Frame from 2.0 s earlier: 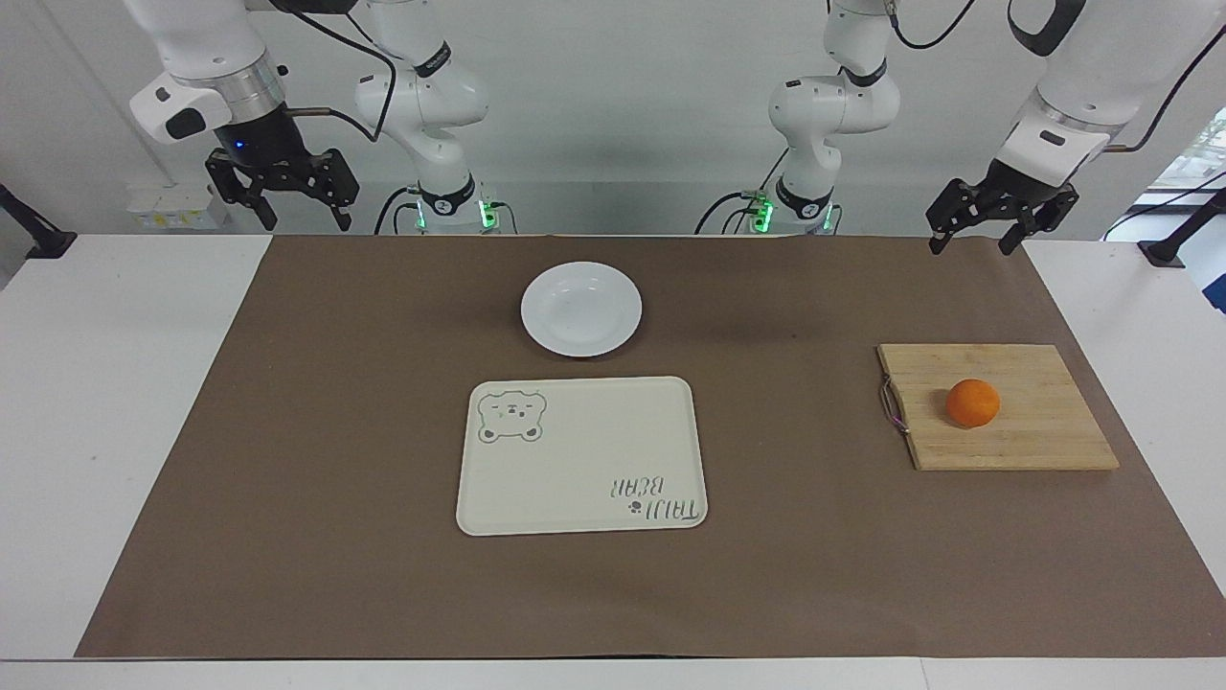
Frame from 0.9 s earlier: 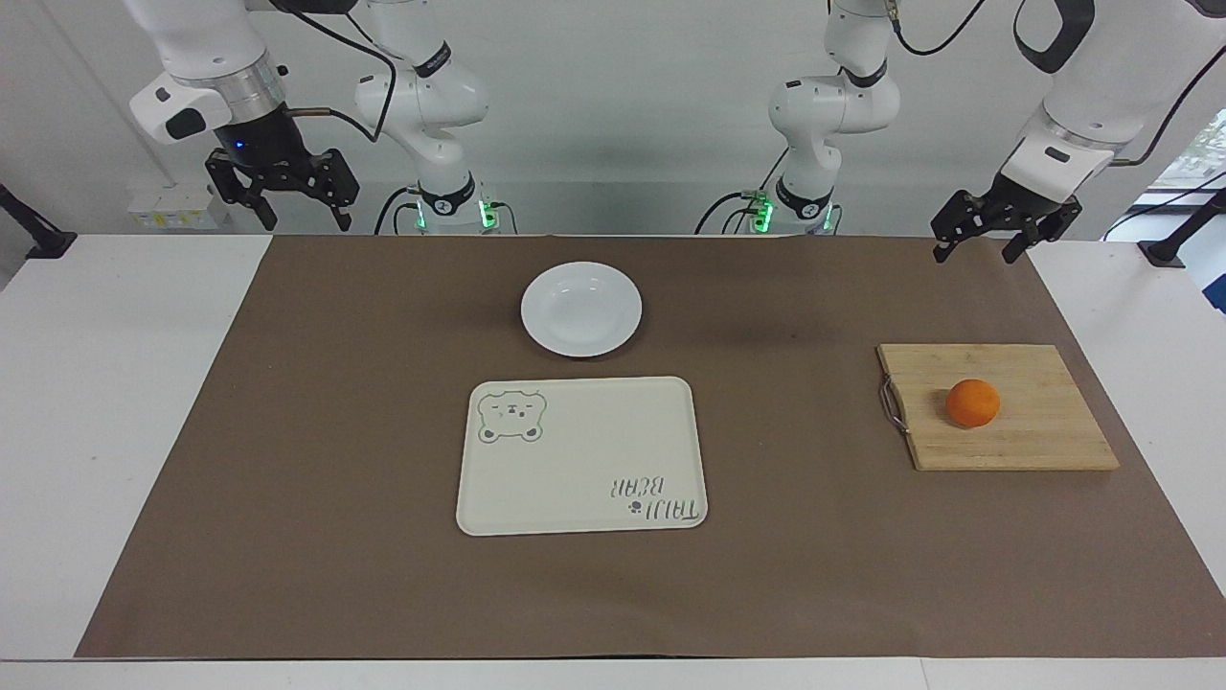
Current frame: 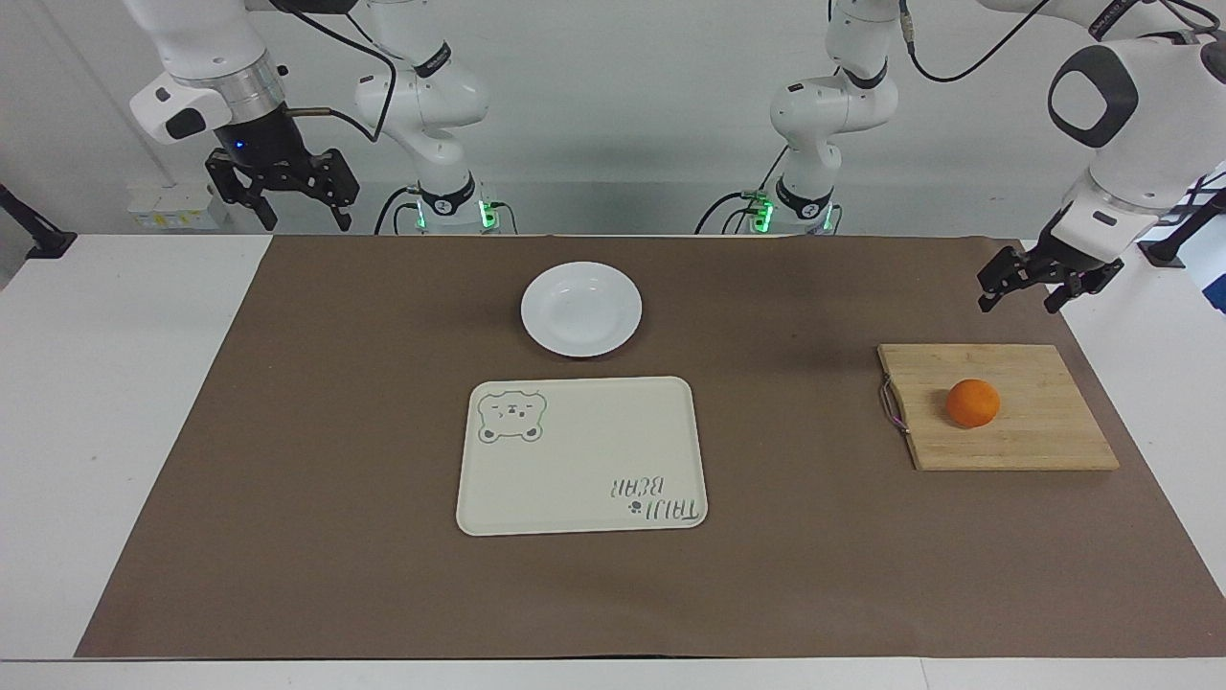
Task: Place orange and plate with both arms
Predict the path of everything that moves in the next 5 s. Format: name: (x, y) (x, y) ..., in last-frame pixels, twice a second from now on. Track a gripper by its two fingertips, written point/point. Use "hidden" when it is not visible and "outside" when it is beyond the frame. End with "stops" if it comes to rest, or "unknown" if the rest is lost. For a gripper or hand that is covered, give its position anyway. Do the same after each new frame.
orange: (973, 402) (973, 402) (973, 402) (973, 402) (977, 402) (1008, 371) (1017, 325) (896, 319) (796, 301) (720, 291) (648, 282)
robot's left gripper: (990, 309)/(1051, 309) (988, 353)/(1045, 353) (966, 394)/(1020, 394) (952, 414)/(1004, 415) (955, 417)/(994, 417) (980, 388)/(1022, 387) (990, 343)/(1034, 340) (870, 337)/(915, 330) (767, 317)/(810, 309) (692, 308)/(733, 301) (620, 297)/(659, 293)

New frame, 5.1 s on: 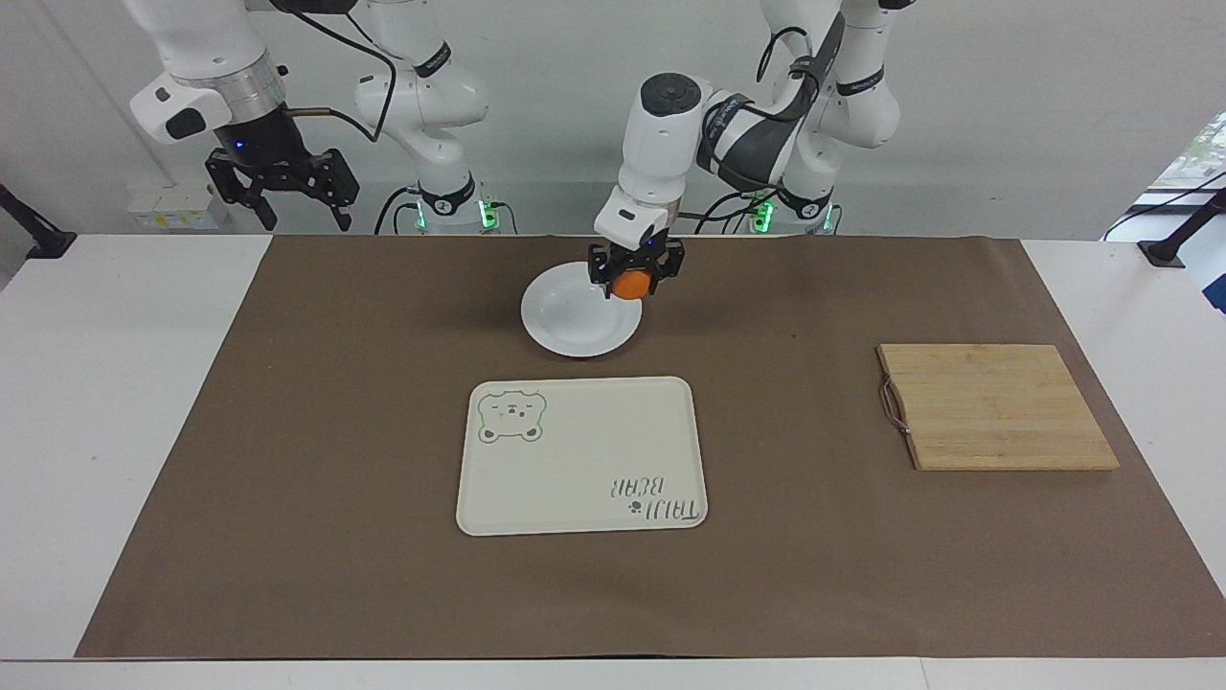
orange: (630, 280) (588, 280) (590, 282) (583, 290) stops
robot's left gripper: (607, 297)/(646, 293) (563, 293)/(601, 292) (568, 296)/(605, 294) (562, 302)/(597, 301) (550, 300)/(595, 298) (604, 334)/(653, 330) (721, 378)/(774, 375) (868, 376)/(926, 377) (921, 319)/(983, 322) (953, 260)/(1019, 263) (953, 261)/(1018, 263)
robot's right gripper: (274, 224)/(343, 225) (274, 224)/(343, 225) (274, 224)/(343, 225) (271, 224)/(340, 225) (269, 224)/(338, 225) (272, 220)/(340, 222) (292, 234)/(357, 230) (396, 301)/(443, 283) (450, 322)/(484, 301) (495, 321)/(521, 299) (506, 311)/(529, 293)

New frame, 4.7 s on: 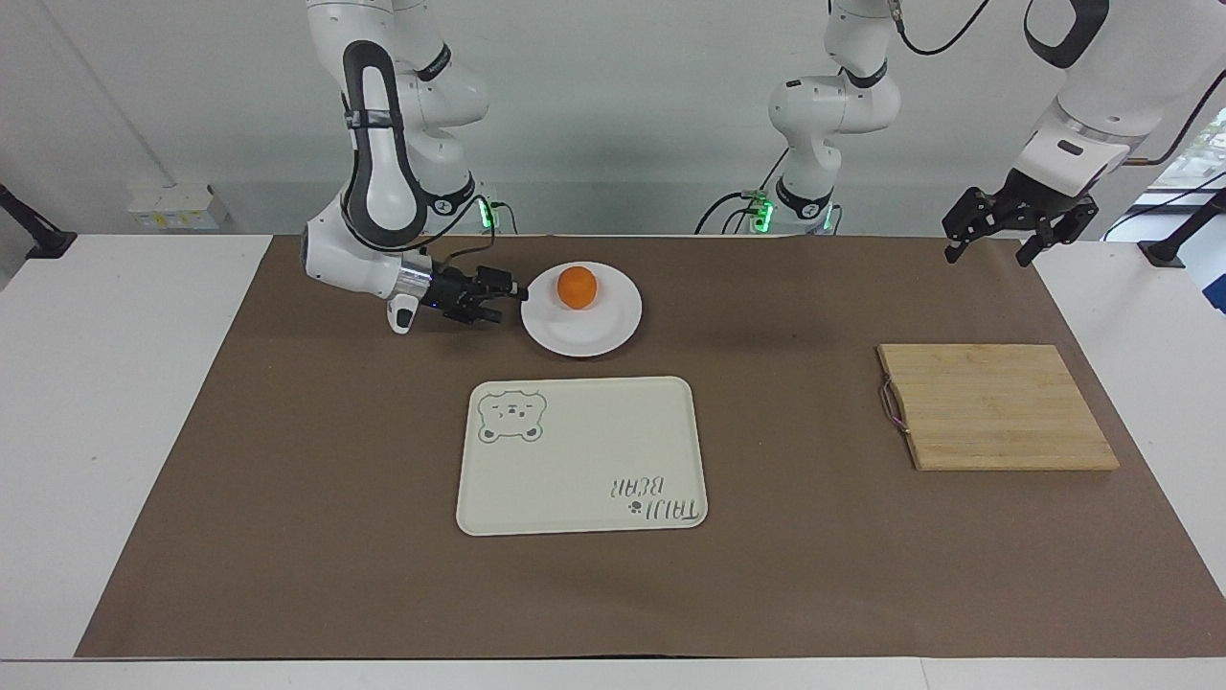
orange: (577, 288) (577, 288) (577, 288) (580, 288) (585, 288) (590, 289) (593, 301) (602, 348) (609, 397) (613, 421) (614, 421)
white plate: (580, 309) (580, 309) (581, 309) (584, 309) (587, 309) (591, 311) (595, 326) (602, 376) (606, 427) (609, 452) (612, 451)
robot's right gripper: (502, 317)/(526, 297) (508, 309)/(531, 291) (524, 300)/(545, 285) (530, 297)/(545, 286) (540, 292)/(541, 291) (543, 291)/(544, 290) (543, 300)/(544, 299) (544, 347)/(545, 346) (556, 408)/(557, 408) (557, 420)/(558, 420) (555, 421)/(562, 418)

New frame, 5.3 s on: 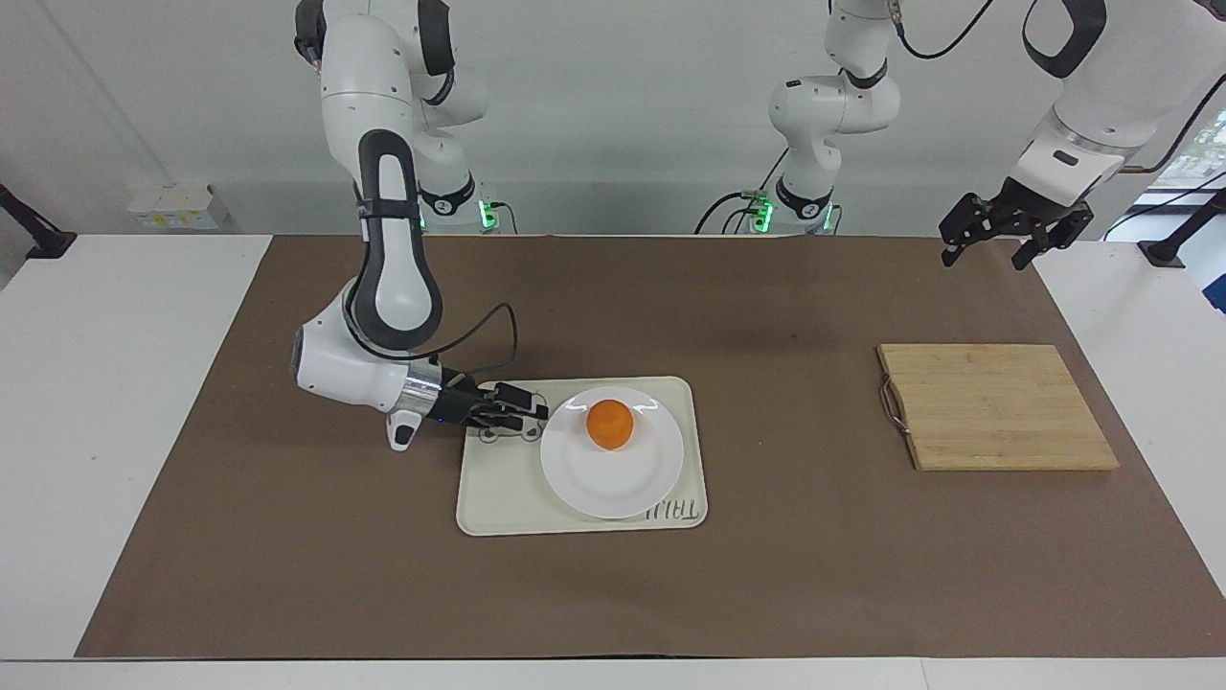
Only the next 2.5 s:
robot's right gripper: (522, 425)/(545, 415) (439, 407)/(483, 397) (353, 329)/(412, 325) (284, 255)/(352, 256) (269, 222)/(340, 222) (276, 214)/(346, 215)

